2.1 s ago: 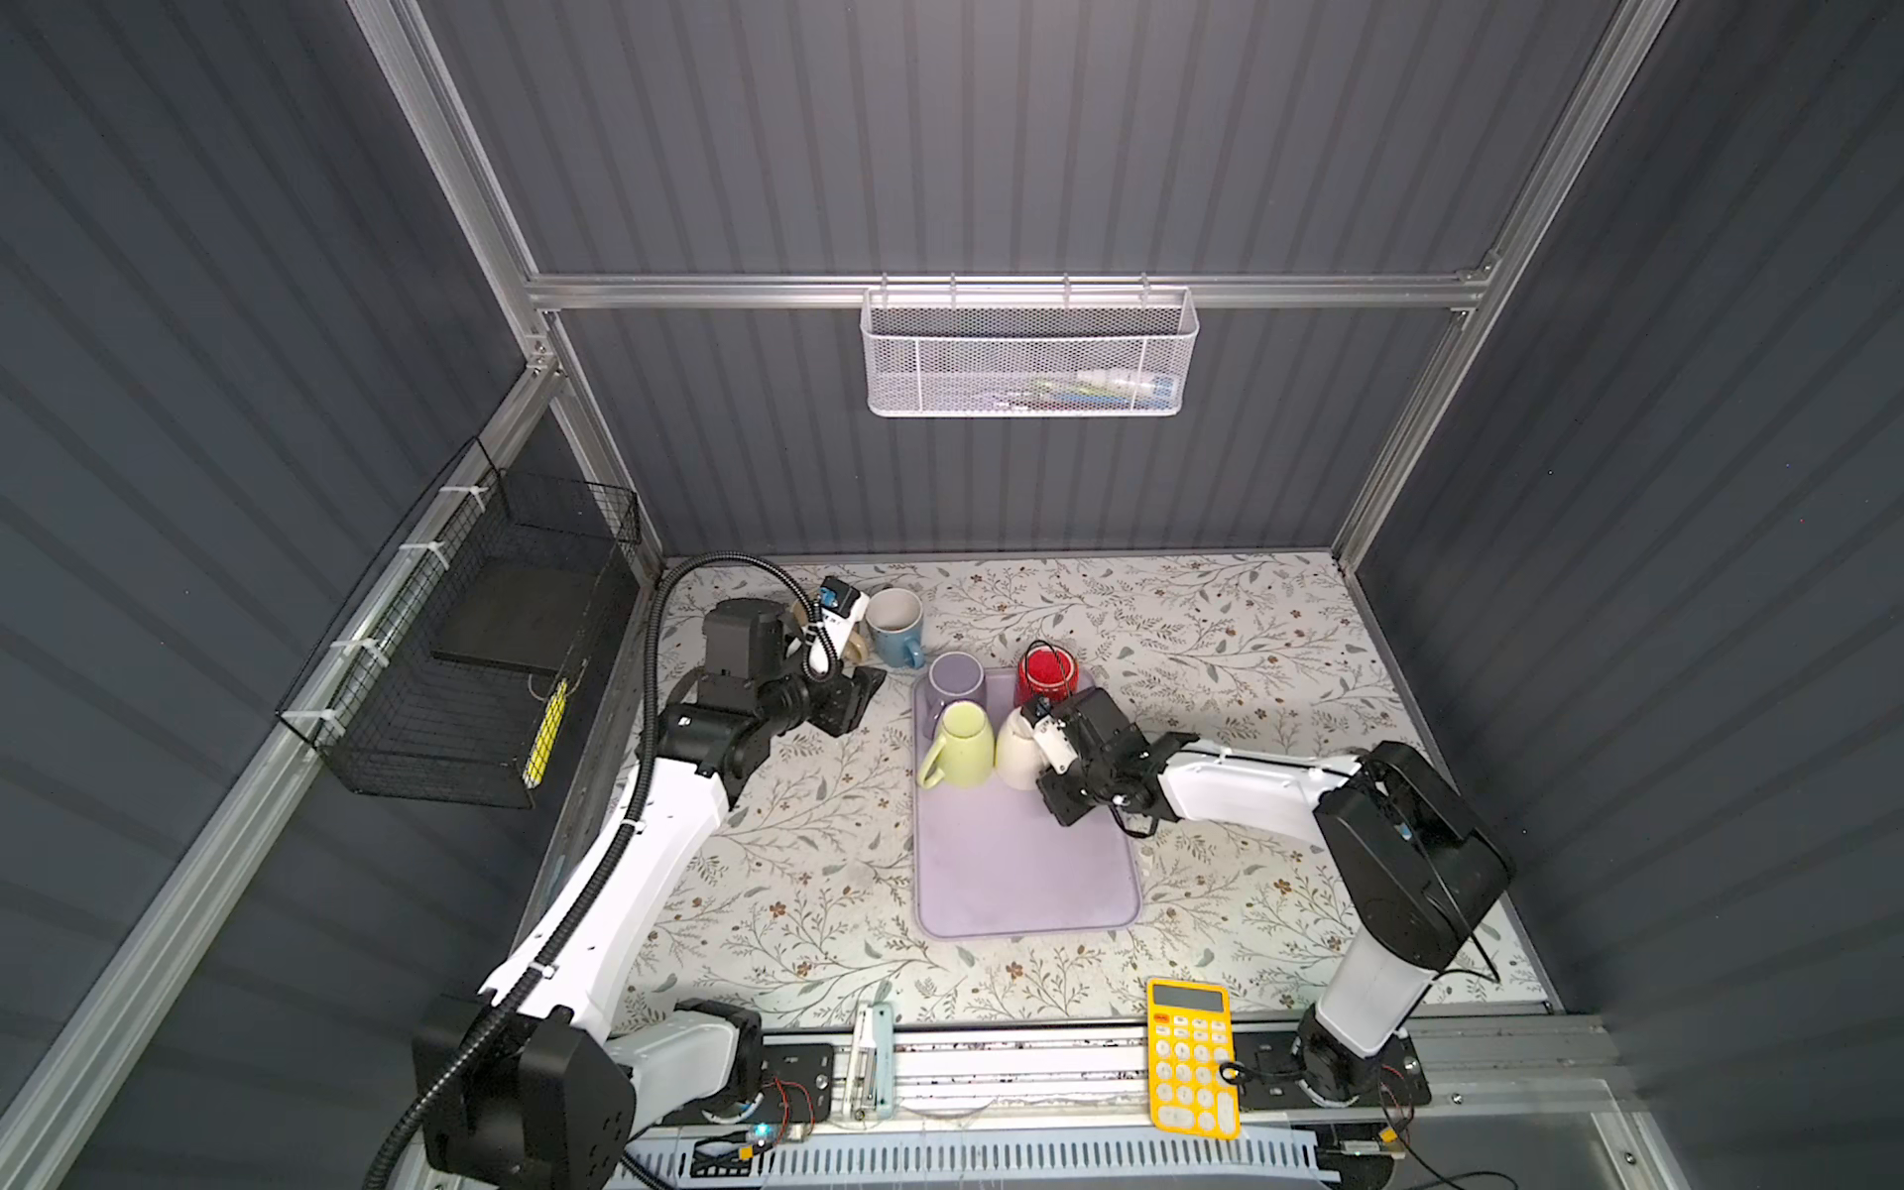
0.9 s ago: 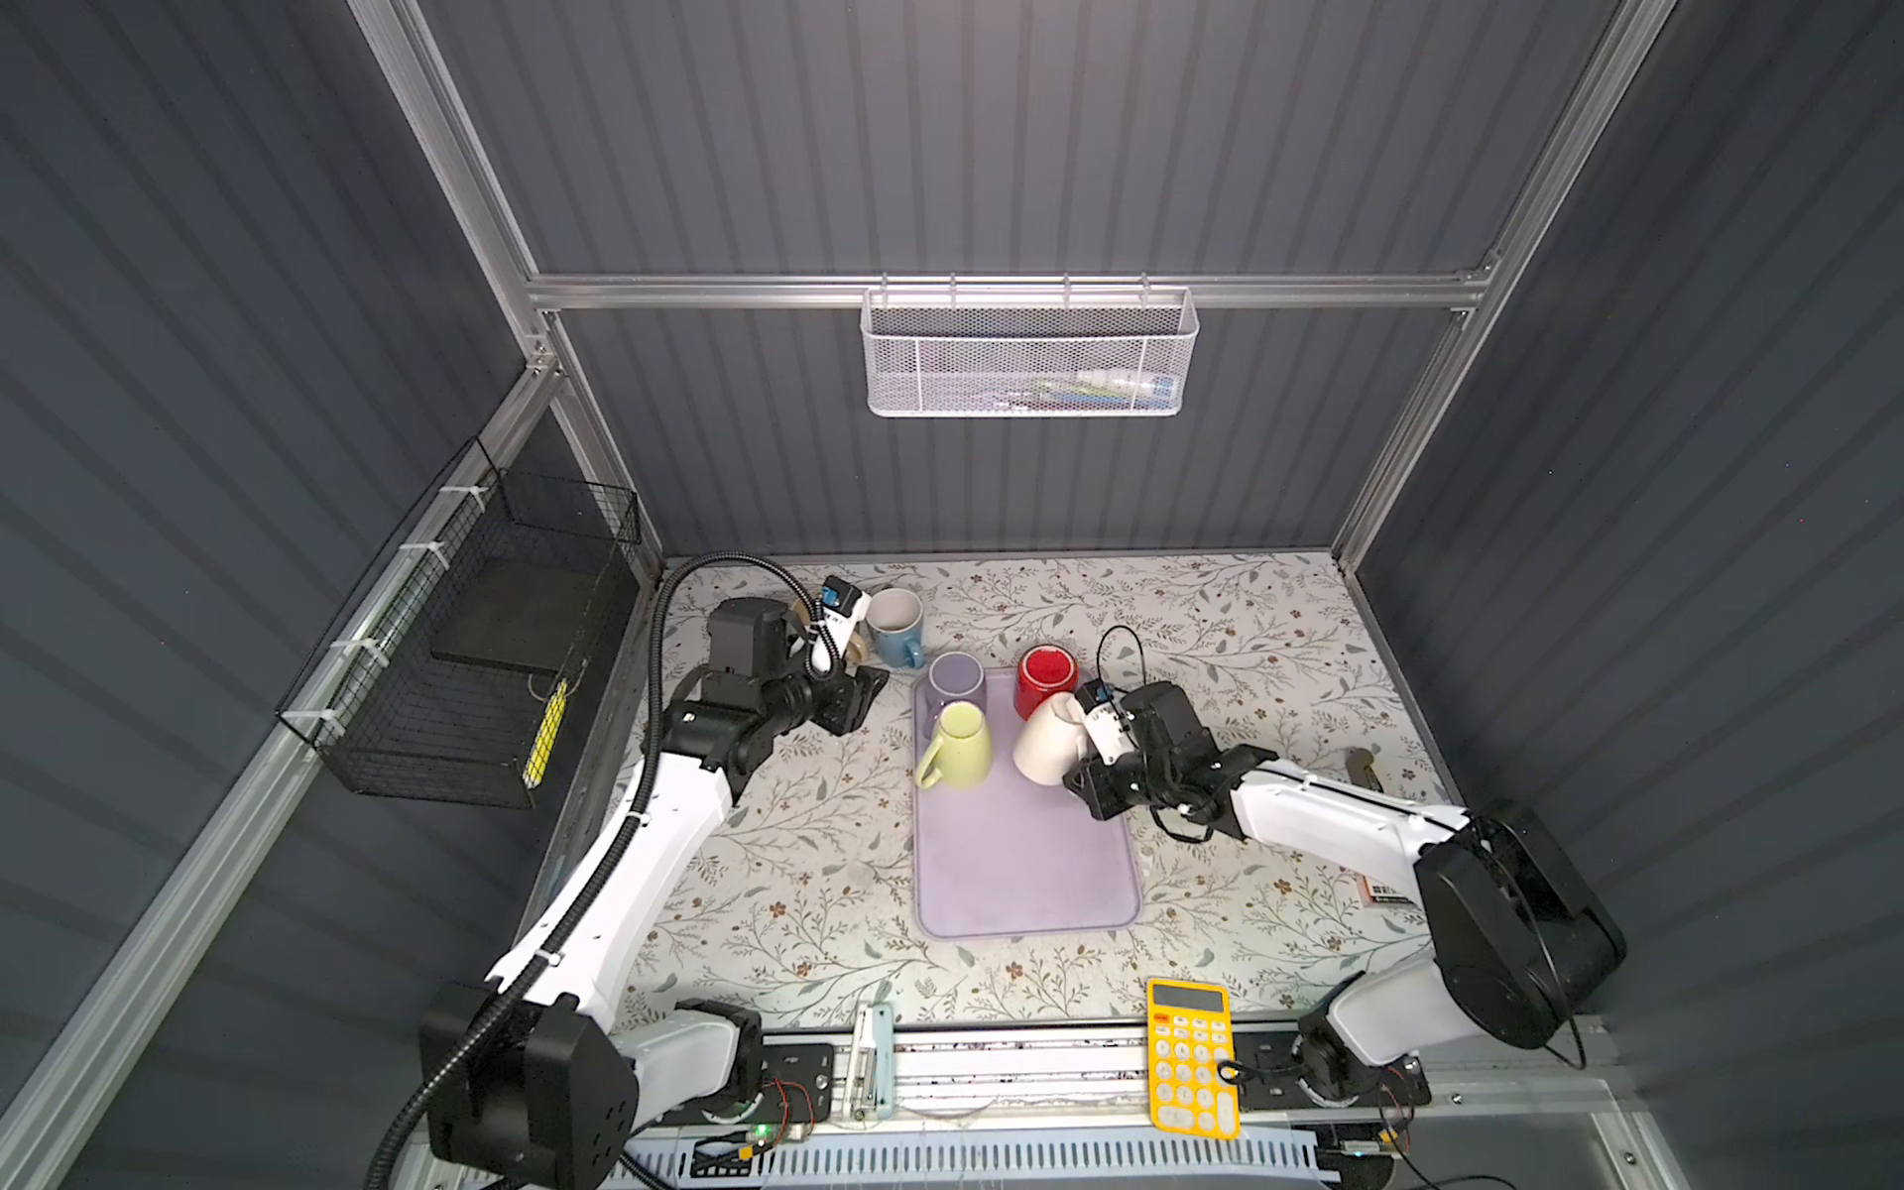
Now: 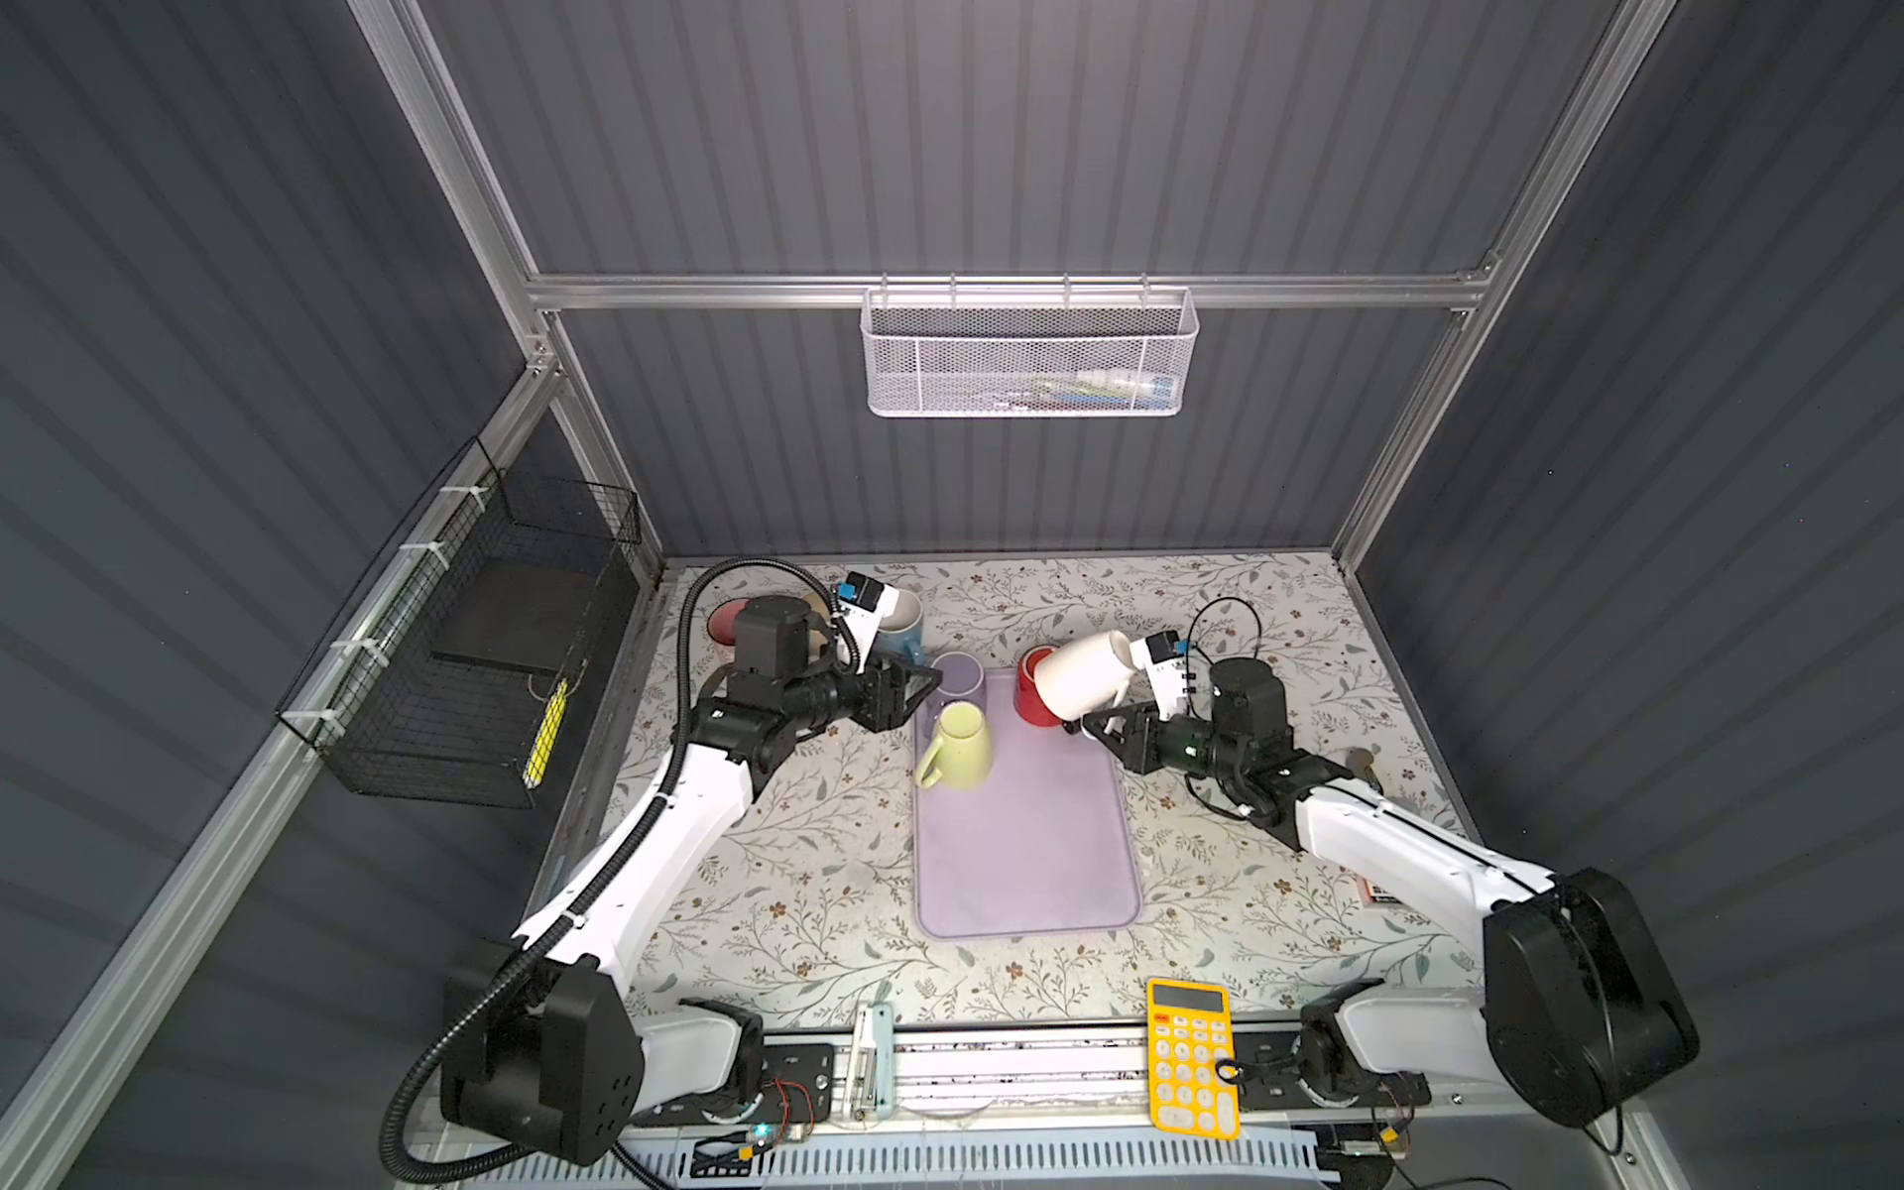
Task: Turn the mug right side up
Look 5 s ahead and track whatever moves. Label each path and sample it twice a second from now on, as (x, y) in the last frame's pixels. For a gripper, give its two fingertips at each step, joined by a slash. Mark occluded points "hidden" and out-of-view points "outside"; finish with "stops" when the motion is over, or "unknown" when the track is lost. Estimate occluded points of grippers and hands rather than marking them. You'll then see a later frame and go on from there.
white mug: (1086, 675) (1080, 658) (1073, 650) (1067, 647) (1065, 642) (1064, 637) (1062, 634) (1062, 634) (1058, 641) (1043, 647) (997, 644)
robot's left gripper: (909, 663)/(942, 678) (961, 671)/(988, 684) (993, 656)/(1015, 670) (1026, 658)/(1045, 671) (1044, 652)/(1059, 665) (1048, 646)/(1059, 656) (1051, 643)/(1060, 651) (1053, 644)/(1058, 649) (1057, 647)/(1059, 649) (1049, 655)/(1051, 657) (999, 656)/(1002, 657)
robot's right gripper: (1085, 719)/(1091, 718) (1076, 701)/(1081, 699) (1068, 696)/(1071, 694) stops

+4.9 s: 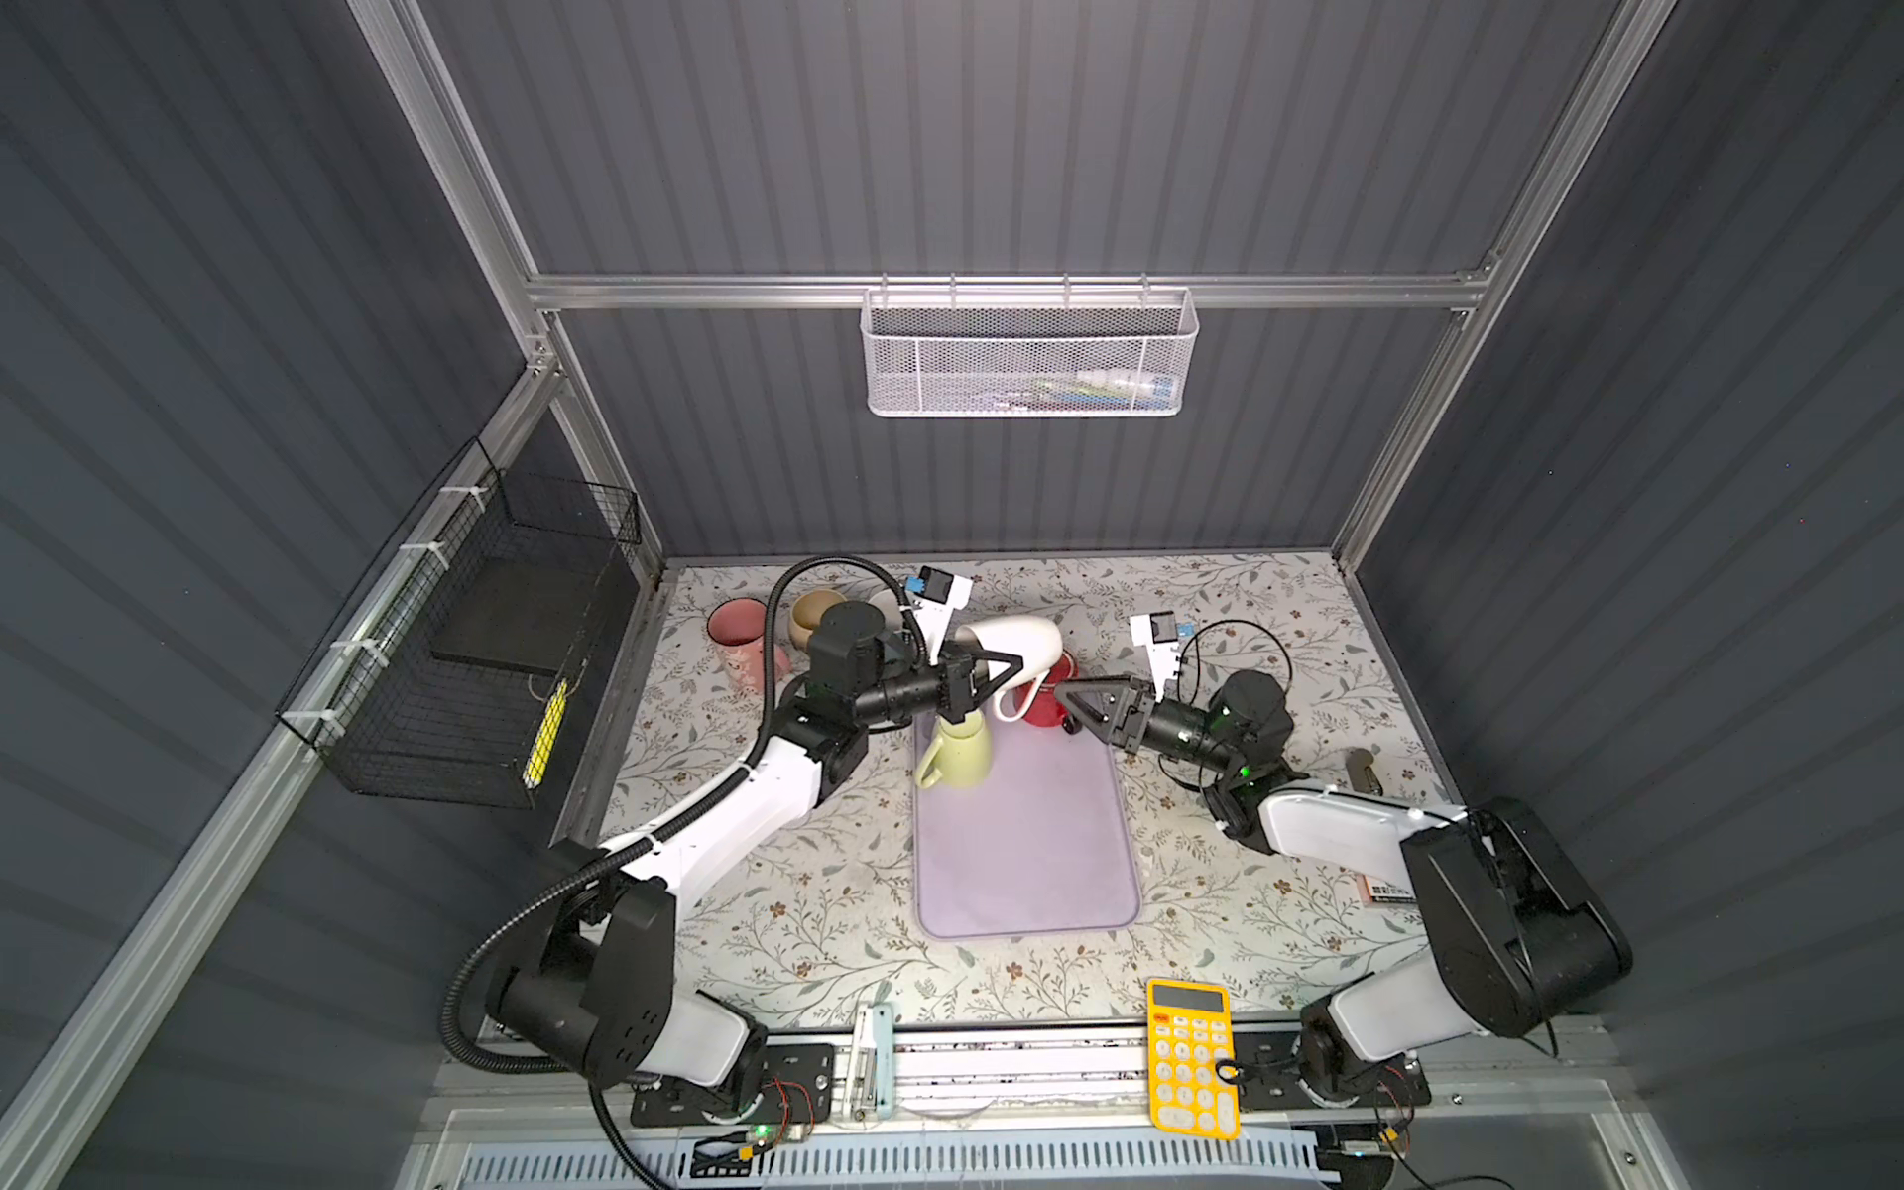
white mug: (1014, 652) (946, 638) (874, 650) (835, 662) (822, 673) (814, 684) stops
robot's left gripper: (1016, 659)/(1019, 660) (956, 636)/(960, 638) (896, 641)/(901, 643) (862, 653)/(867, 655) (848, 679)/(853, 681) (838, 692)/(843, 694) (832, 695)/(837, 697) (832, 692)/(837, 694) (831, 696)/(838, 699) (827, 684)/(843, 690) (822, 648)/(845, 658)
robot's right gripper: (1055, 690)/(1059, 685) (1057, 695)/(1062, 690) (1060, 707)/(1069, 702) (1067, 714)/(1079, 711) (1075, 709)/(1089, 707) (1080, 707)/(1093, 705) stops

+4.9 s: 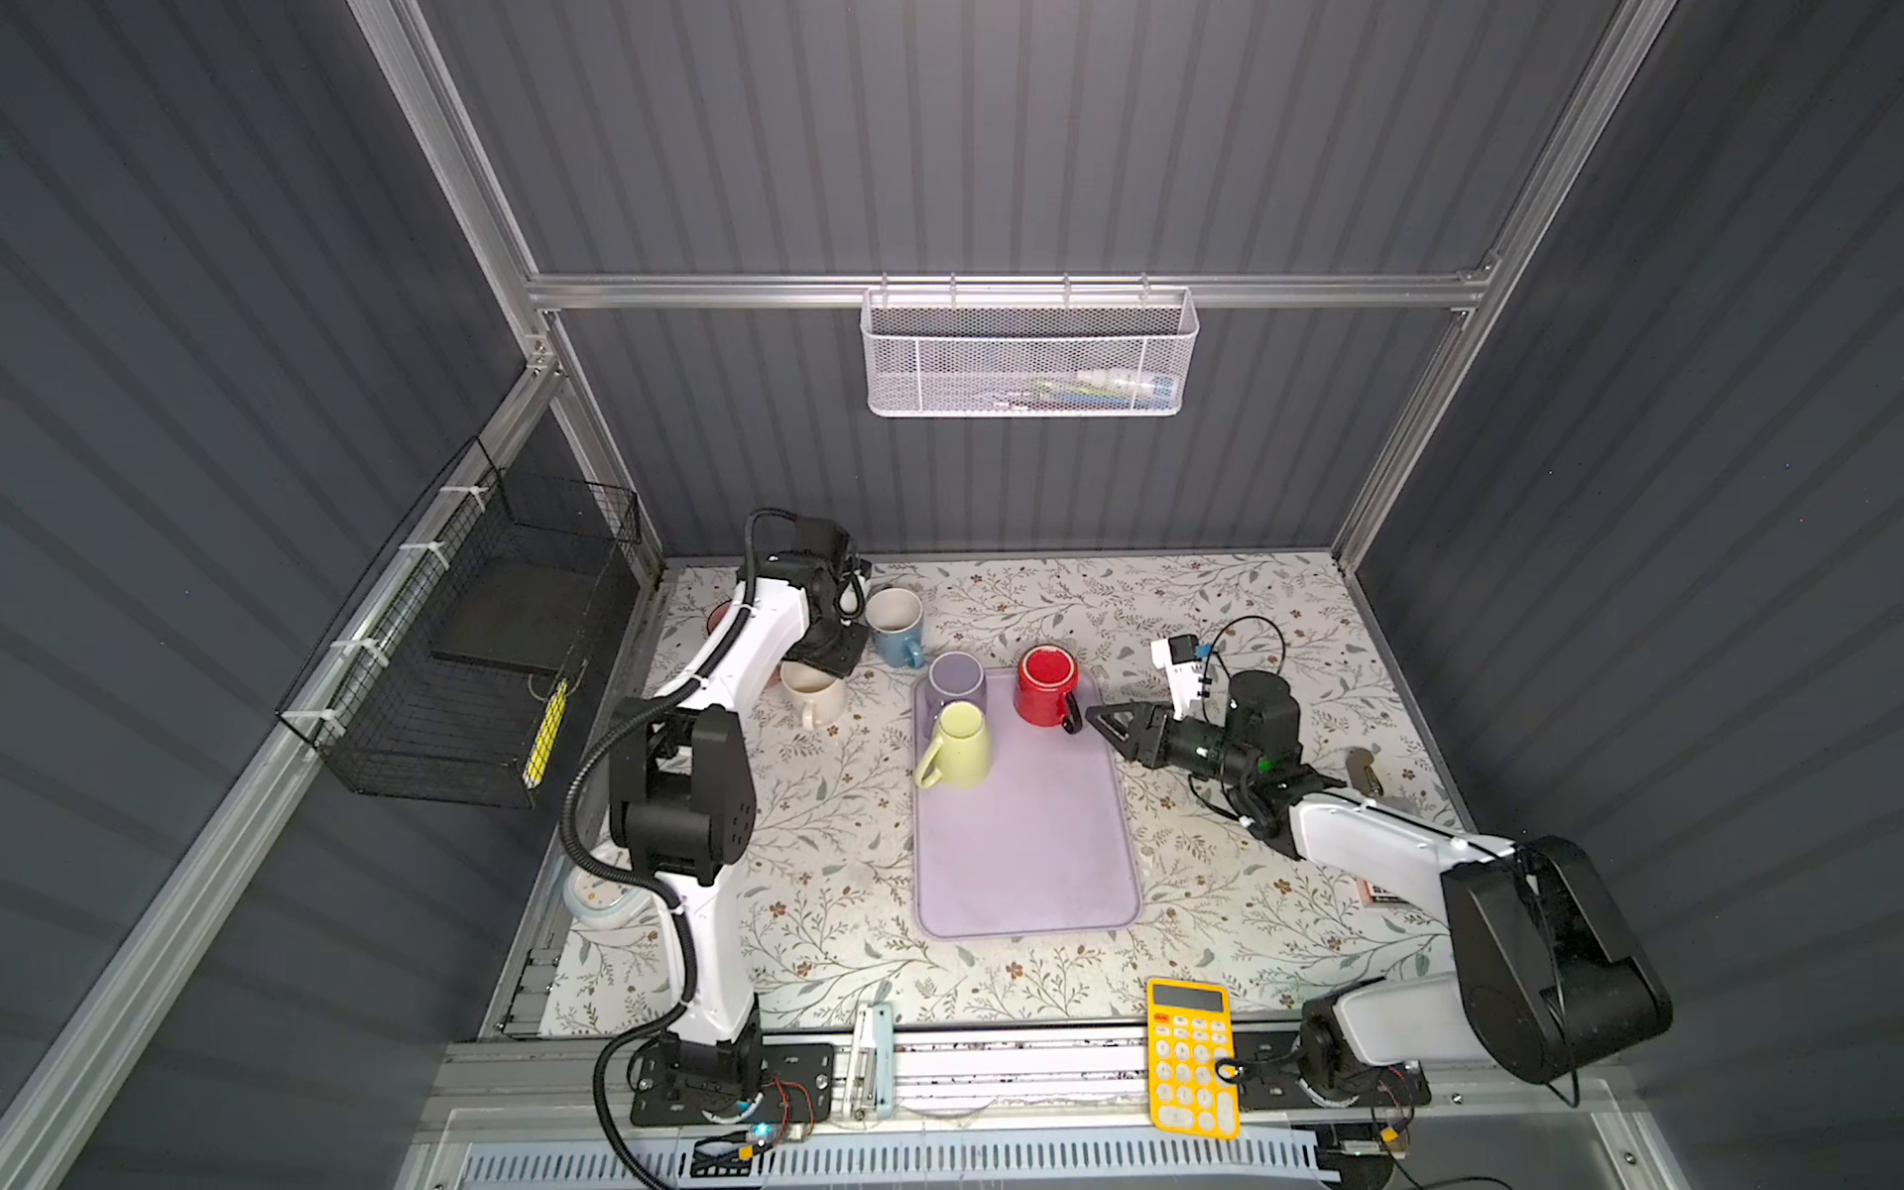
robot's left gripper: (822, 657)/(845, 666) (838, 653)/(878, 670) (873, 724)/(917, 743) (883, 753)/(924, 766) (908, 765)/(936, 775) (926, 774)/(947, 783) (928, 784)/(947, 791) stops

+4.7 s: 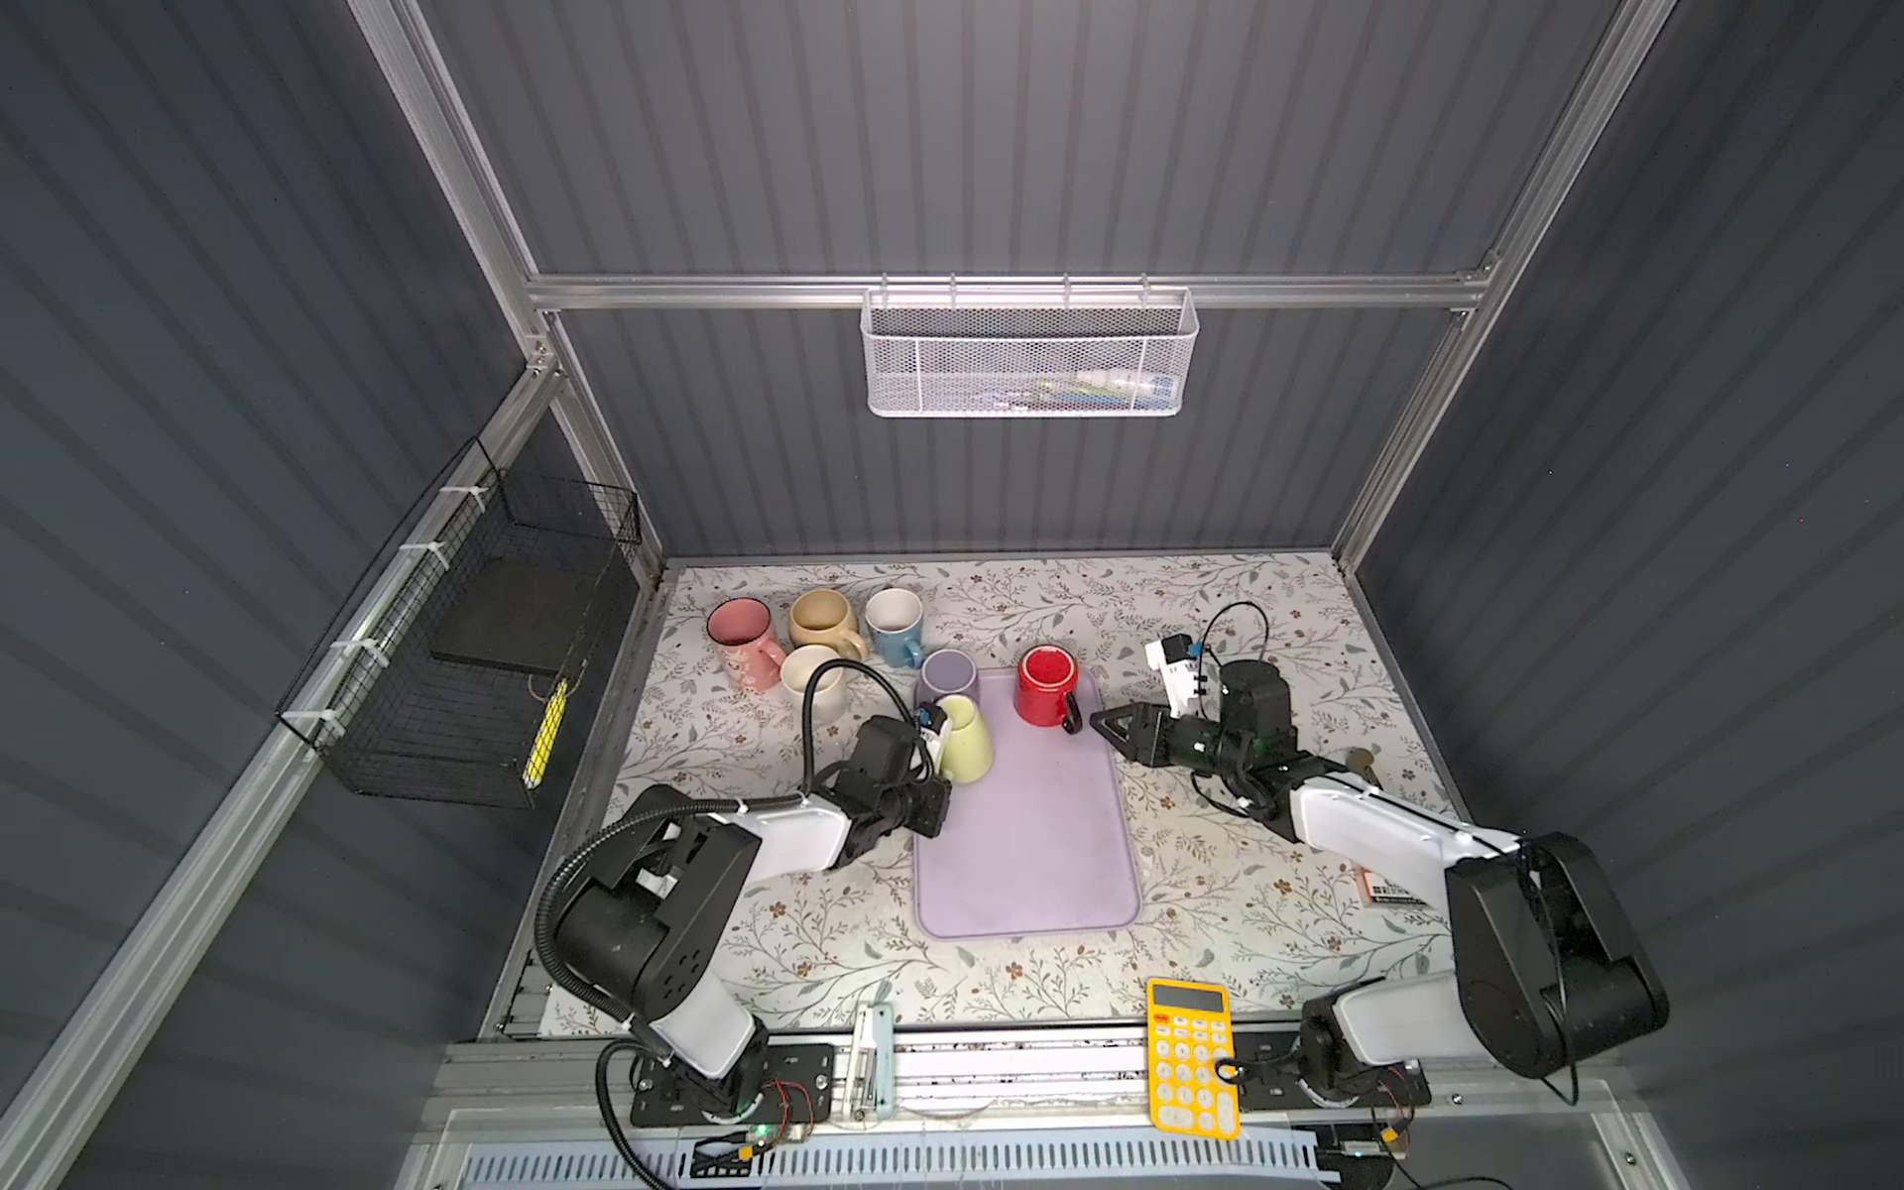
yellow-green mug: (961, 738) (979, 714) (997, 691) (1013, 668) (1018, 643) (1023, 634) (1026, 634) (1026, 633) (1026, 631) (1032, 634) (1035, 650)
robot's left gripper: (940, 785)/(948, 789) (939, 786)/(947, 789) (974, 750)/(982, 754) (999, 716)/(1005, 719) (1016, 699)/(1019, 701) (1025, 691)/(1028, 693) (1032, 693)/(1035, 694) (1035, 692)/(1037, 693) (1036, 690)/(1038, 691) (1034, 688)/(1039, 690) (1014, 684)/(1029, 691)
robot's right gripper: (1092, 719)/(1107, 719) (1093, 722)/(1107, 722) (1101, 722)/(1116, 722) (1122, 726)/(1137, 726) (1122, 725)/(1136, 723) (1103, 708)/(1116, 700) (1067, 671)/(1077, 662) (1045, 652)/(1051, 643) stops

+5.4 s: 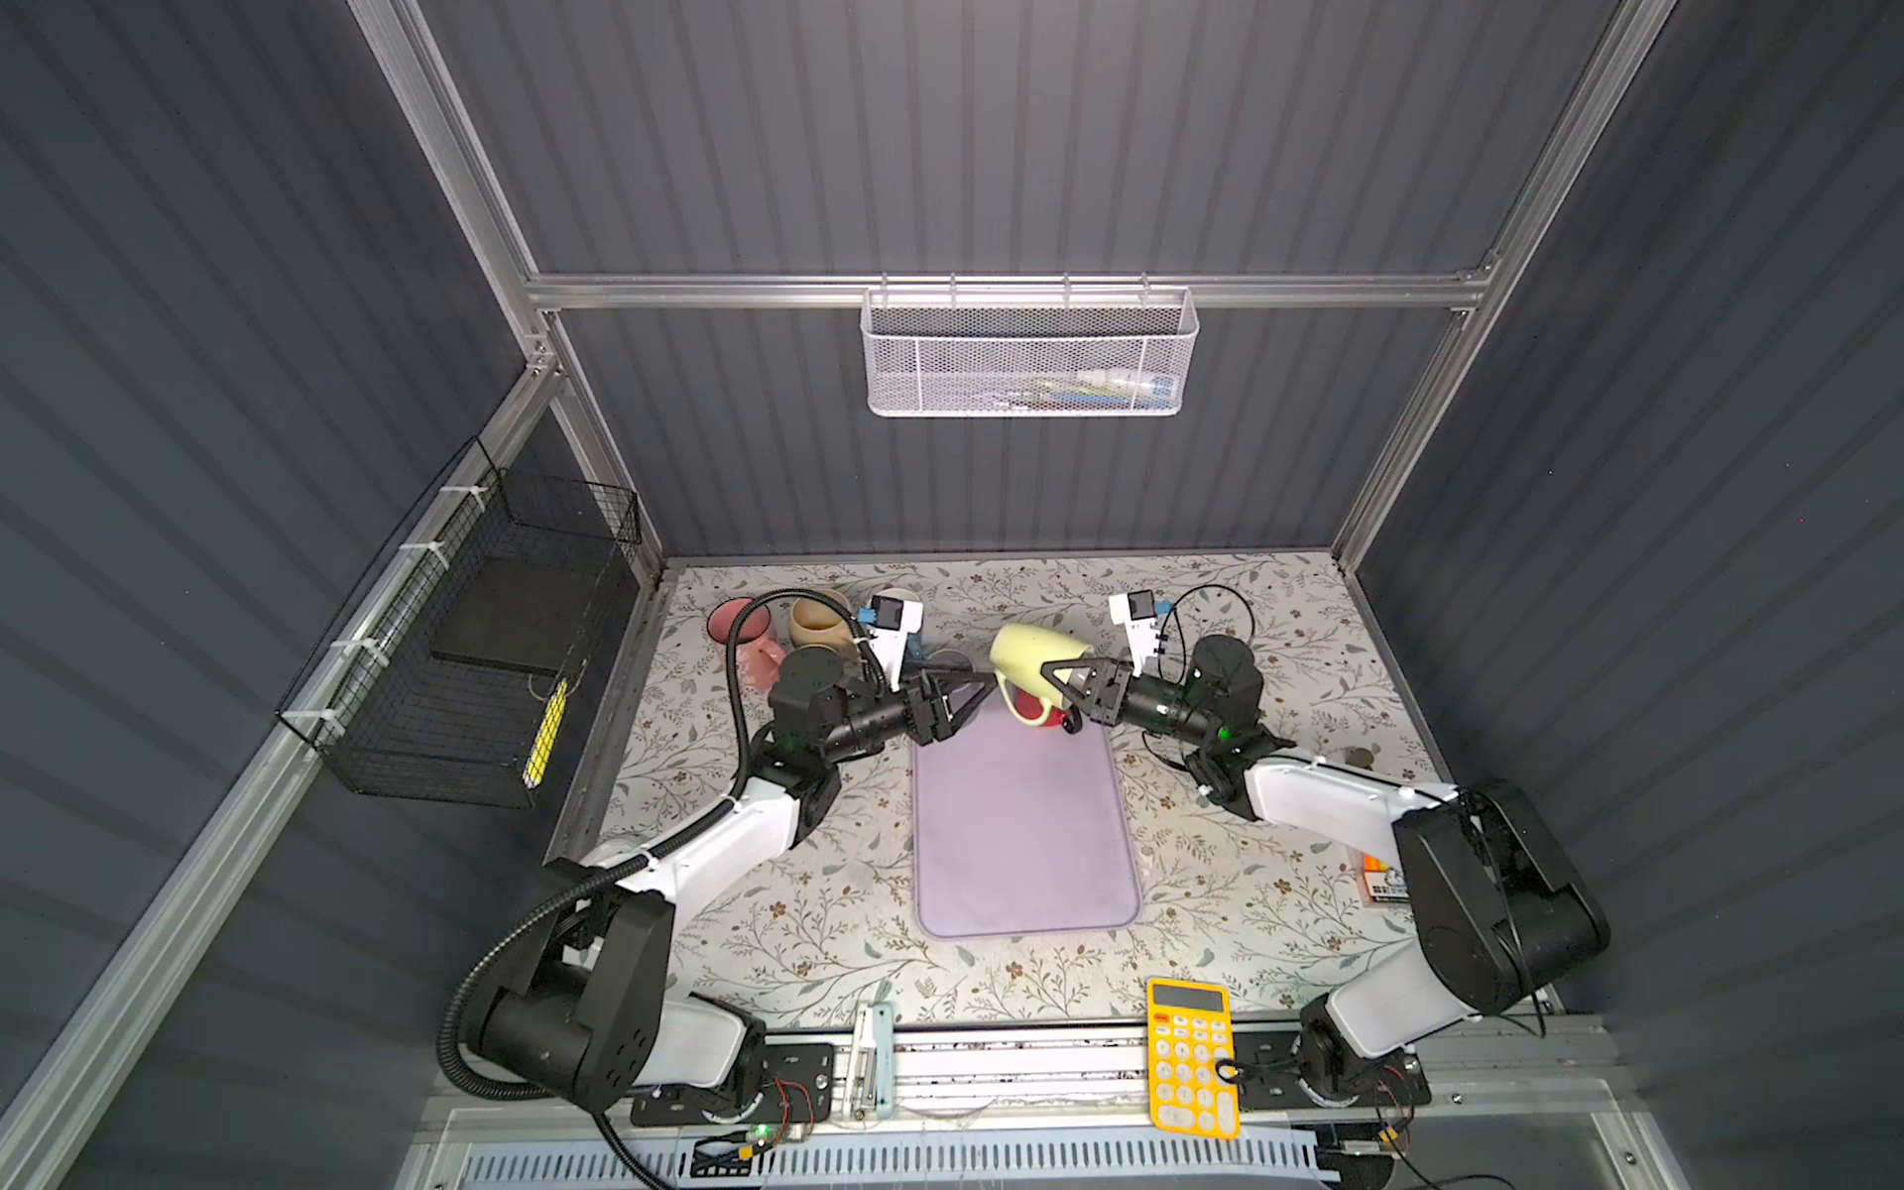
yellow-green mug: (1038, 663) (1059, 684) (1101, 693) (1132, 679) (1162, 666) (1186, 651) (1184, 634) (1184, 628) stops
robot's left gripper: (972, 669)/(995, 680) (947, 671)/(978, 684) (914, 667)/(952, 683) (893, 696)/(932, 716) stops
robot's right gripper: (1042, 668)/(1044, 668) (1060, 687)/(1063, 687) (1103, 694)/(1107, 693) (1148, 686)/(1153, 685) (1167, 668)/(1172, 666) (1164, 647)/(1170, 646) (1162, 635)/(1168, 634) (1165, 632)/(1170, 631) (1160, 632)/(1166, 631) (1155, 621)/(1170, 617) (1155, 611)/(1172, 606)

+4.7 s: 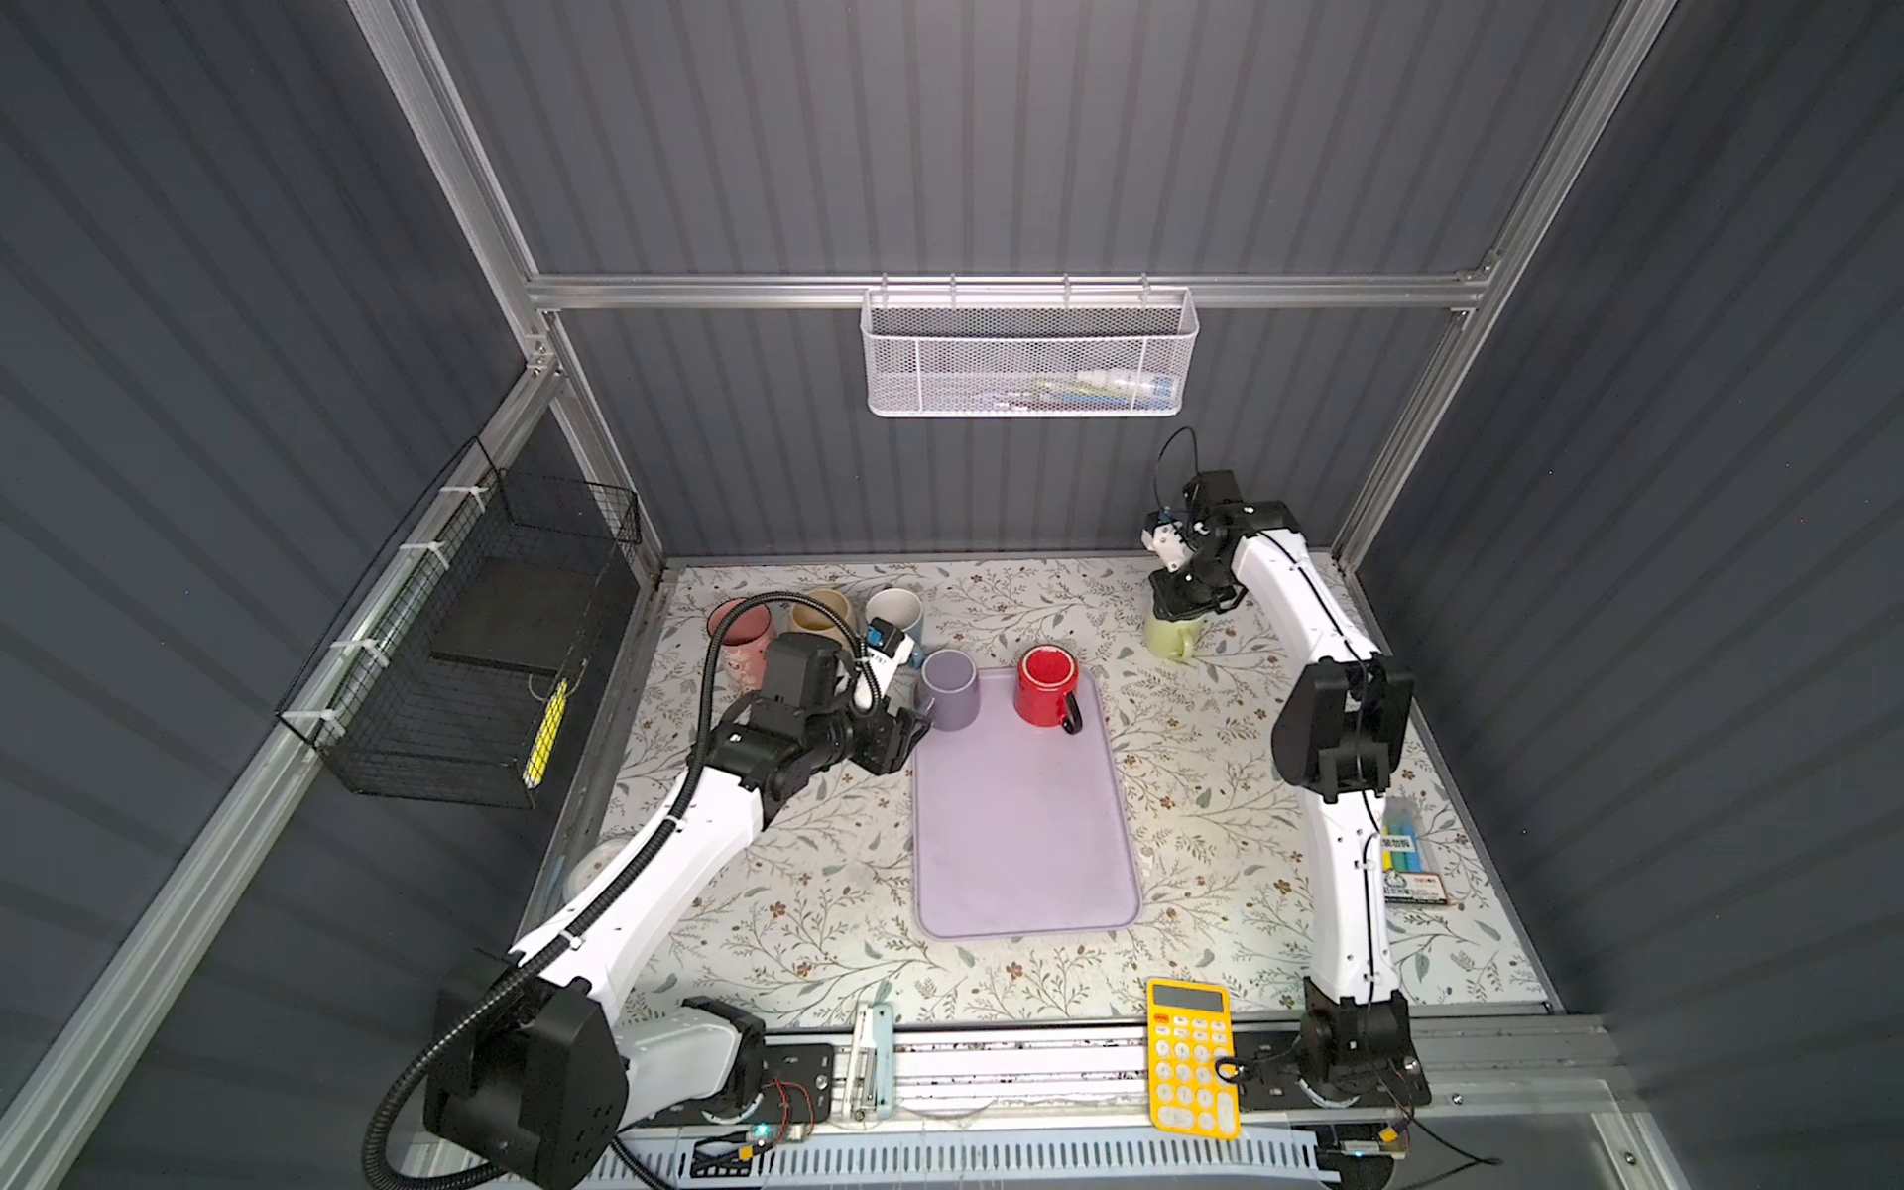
robot's left gripper: (891, 704)/(929, 725) (889, 704)/(928, 726) (878, 704)/(923, 727) (888, 705)/(933, 720) (895, 715)/(938, 733) (908, 717)/(935, 731) (942, 725)/(954, 732) (939, 721)/(966, 736) (944, 732)/(971, 746) stops
robot's right gripper: (1155, 615)/(1171, 610) (1156, 604)/(1173, 599) (1171, 608)/(1192, 604) (1200, 628)/(1224, 625) (1206, 653)/(1232, 651) stops

